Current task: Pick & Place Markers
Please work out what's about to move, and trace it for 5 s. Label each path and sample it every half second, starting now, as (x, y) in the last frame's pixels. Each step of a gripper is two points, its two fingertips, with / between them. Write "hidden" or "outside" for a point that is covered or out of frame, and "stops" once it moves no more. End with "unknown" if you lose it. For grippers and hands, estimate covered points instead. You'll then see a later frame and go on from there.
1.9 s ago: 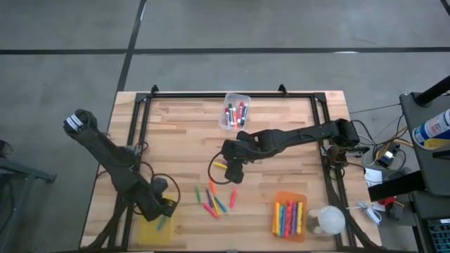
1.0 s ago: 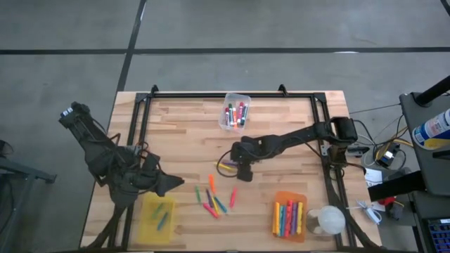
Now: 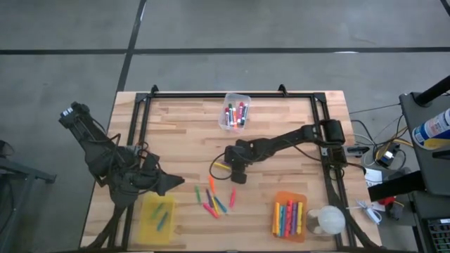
purple marker: hidden (215, 157) (209, 157) (201, 157) (193, 157) (193, 155) (193, 154) (193, 155) (191, 157) (189, 157) (185, 171)
robot's left gripper: (182, 179)/(184, 180) (182, 167)/(185, 171) (181, 160)/(184, 165) (181, 155)/(184, 160) (186, 153)/(190, 158) (191, 154)/(193, 158) (191, 154)/(191, 154) (191, 155)/(192, 157) (190, 152)/(193, 156) (191, 153)/(192, 154) (187, 164)/(188, 165)
robot's right gripper: (232, 166)/(233, 164) (220, 161)/(221, 160) (206, 159)/(206, 158) (197, 159)/(198, 158) (196, 159)/(196, 157) (194, 159)/(194, 158) (194, 158)/(195, 157) (194, 159)/(195, 157) (194, 161)/(194, 159) (193, 160)/(193, 158) (209, 165)/(210, 156)

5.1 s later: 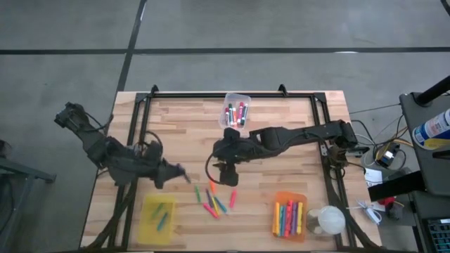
purple marker: (184, 174) hidden hidden hidden hidden (158, 209) stops
yellow marker: hidden (224, 167) (224, 167) (224, 167) (224, 167) (224, 167) (224, 167) (222, 168) (214, 167) (204, 166) (198, 165)
robot's left gripper: (184, 171)/(185, 171) (163, 206)/(164, 207) (161, 216)/(162, 217) (157, 214)/(162, 216) (167, 209)/(172, 211) (182, 184)/(184, 186) (183, 178)/(184, 180) (183, 178)/(184, 180) (183, 173)/(184, 177) (182, 160)/(183, 166) (181, 157)/(183, 162)
robot's right gripper: (213, 165)/(214, 155) (215, 159)/(217, 149) (215, 156)/(217, 147) (215, 156)/(217, 147) (219, 166)/(221, 157) (224, 172)/(226, 163) (225, 170)/(227, 163) (225, 168)/(225, 167) (215, 168)/(215, 167) (206, 169)/(206, 168) (200, 168)/(200, 167)

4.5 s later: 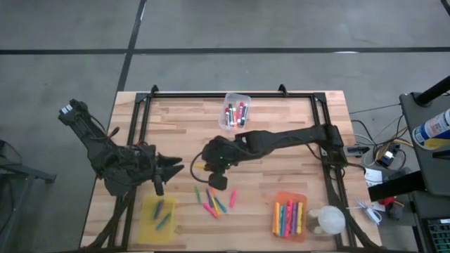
yellow marker: (204, 166) (198, 165) (192, 164) (187, 163) (185, 162) (185, 163) (186, 164) (186, 167) hidden hidden hidden
robot's left gripper: (182, 160)/(183, 166) (181, 157)/(183, 162) (181, 157)/(183, 163) (181, 158)/(183, 163) (182, 160)/(183, 162) (184, 160)/(184, 162) (184, 161)/(185, 163) (184, 164)/(185, 166) (184, 171)/(184, 173) (165, 221)/(168, 222) (156, 218)/(159, 218)
robot's right gripper: (206, 169)/(206, 168) (200, 168)/(200, 167) (196, 167)/(196, 166) (194, 167)/(194, 165) (192, 166)/(192, 165) (191, 166)/(191, 165) (190, 168)/(191, 167) (198, 175)/(200, 165) (222, 178)/(223, 166) (233, 179)/(233, 168) (240, 181)/(239, 170)

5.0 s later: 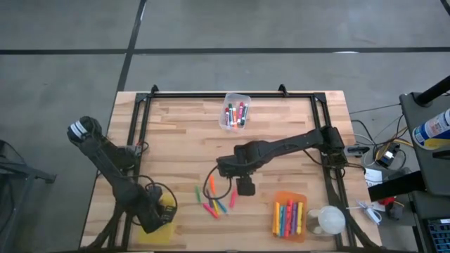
pink marker: (233, 197) (233, 197) (233, 197) (233, 197) (233, 197) (233, 197) hidden hidden hidden hidden (191, 190)
robot's left gripper: (156, 218)/(159, 218) (152, 217)/(159, 219) (167, 214)/(171, 219) (171, 205)/(168, 215) (165, 209)/(160, 221) (162, 208)/(157, 220) (161, 208)/(156, 220) (162, 206)/(157, 218) (165, 190)/(163, 203) (170, 180)/(170, 191) (182, 180)/(183, 192)
robot's right gripper: (240, 181)/(239, 170) (239, 181)/(240, 170) (230, 187)/(237, 180) (226, 191)/(236, 188) (229, 194)/(239, 193) (226, 201)/(236, 199) (234, 200)/(238, 199) (235, 197)/(236, 197) (207, 195)/(208, 193) (195, 190)/(196, 189) (189, 191)/(190, 189)

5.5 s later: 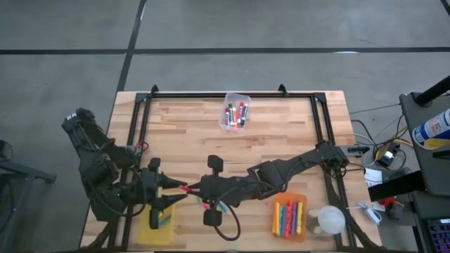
pink marker: (190, 190) (190, 190) (183, 188) (159, 204) hidden (157, 215) (160, 212) hidden (160, 213) stops
robot's left gripper: (187, 185)/(187, 195) (187, 186)/(187, 188) (182, 184)/(182, 186) (162, 196)/(162, 198) (155, 210)/(156, 211) (156, 212)/(158, 213) (161, 215)/(165, 219) (170, 213)/(169, 220) (165, 208)/(162, 217) stops
robot's right gripper: (188, 190)/(188, 189) (188, 190)/(188, 188) (188, 192)/(191, 179) (204, 191)/(207, 175) (207, 189)/(210, 175) (203, 189)/(207, 175) (204, 189)/(210, 177) (216, 202)/(222, 192) (217, 206)/(223, 197) (221, 214)/(225, 203) (222, 213)/(226, 203)

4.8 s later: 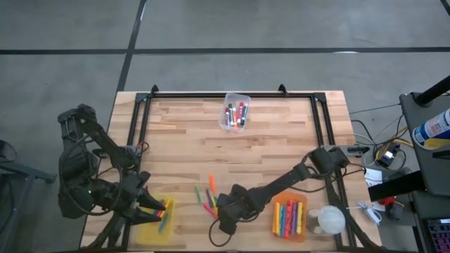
blue marker: (220, 204) hidden hidden hidden (215, 179) hidden hidden hidden hidden hidden hidden
robot's left gripper: (165, 210)/(162, 219) (165, 210)/(162, 218) (166, 207)/(163, 216) (172, 186)/(171, 196) (190, 167)/(191, 177) (206, 170)/(207, 179) (204, 167)/(205, 177) (196, 167)/(198, 175) (163, 166)/(166, 173) (160, 180)/(161, 187) (158, 184)/(159, 190)
robot's right gripper: (223, 216)/(226, 205) (223, 208)/(226, 201) (224, 198)/(224, 197) (220, 187)/(220, 186) (219, 182)/(220, 180) (217, 181)/(217, 181) (219, 180)/(219, 180) (223, 174)/(224, 172) (239, 181)/(240, 175) (239, 187)/(239, 181) (237, 190)/(238, 185)

